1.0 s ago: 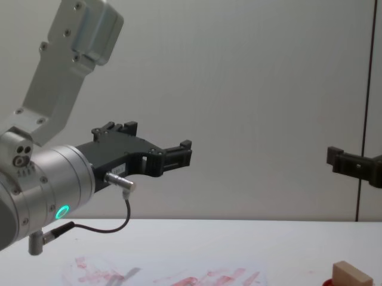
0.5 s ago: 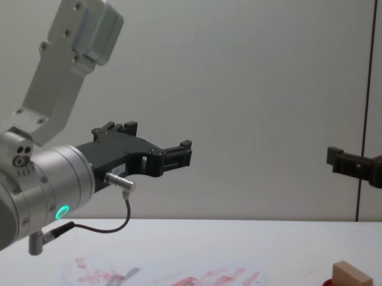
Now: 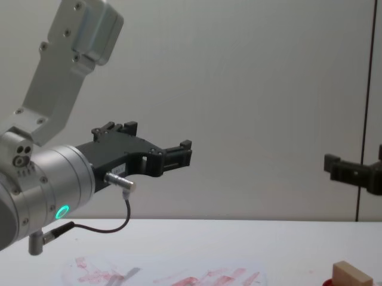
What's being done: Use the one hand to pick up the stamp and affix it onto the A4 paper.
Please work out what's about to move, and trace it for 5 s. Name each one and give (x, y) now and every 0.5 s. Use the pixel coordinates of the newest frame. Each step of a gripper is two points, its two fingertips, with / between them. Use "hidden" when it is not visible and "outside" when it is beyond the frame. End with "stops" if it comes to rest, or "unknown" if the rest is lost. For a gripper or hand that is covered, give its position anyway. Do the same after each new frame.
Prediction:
wooden block stamp: (352, 280) (352, 280) (352, 280) (352, 280) (352, 280) (345, 277) (315, 262) (284, 247) (246, 254) (224, 273) (221, 280)
right gripper: (330, 162)/(381, 151) (331, 203)/(381, 188) (336, 246)/(381, 227) (334, 274)/(380, 255) (333, 282)/(368, 268) (335, 275)/(351, 267) (305, 259)/(321, 252) (275, 244)/(290, 236) (237, 251)/(252, 242) (216, 270)/(230, 260) (213, 278)/(227, 268)

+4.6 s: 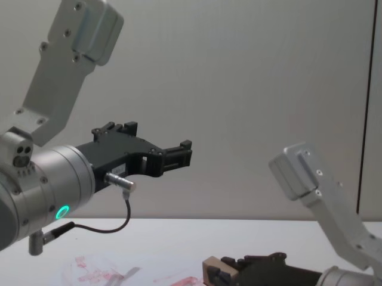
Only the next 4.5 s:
wooden block stamp: (221, 276) (221, 281) (220, 285) (234, 254) (271, 222) (316, 221) (342, 244) (356, 266) (354, 272) (353, 279)
right gripper: (213, 274)/(227, 264) (213, 279)/(227, 269) (213, 284)/(226, 274) (225, 251)/(240, 243) (263, 217)/(278, 210) (308, 216)/(322, 209) (334, 240)/(348, 232) (346, 261)/(362, 252) (337, 263)/(366, 248) (328, 264)/(370, 244)

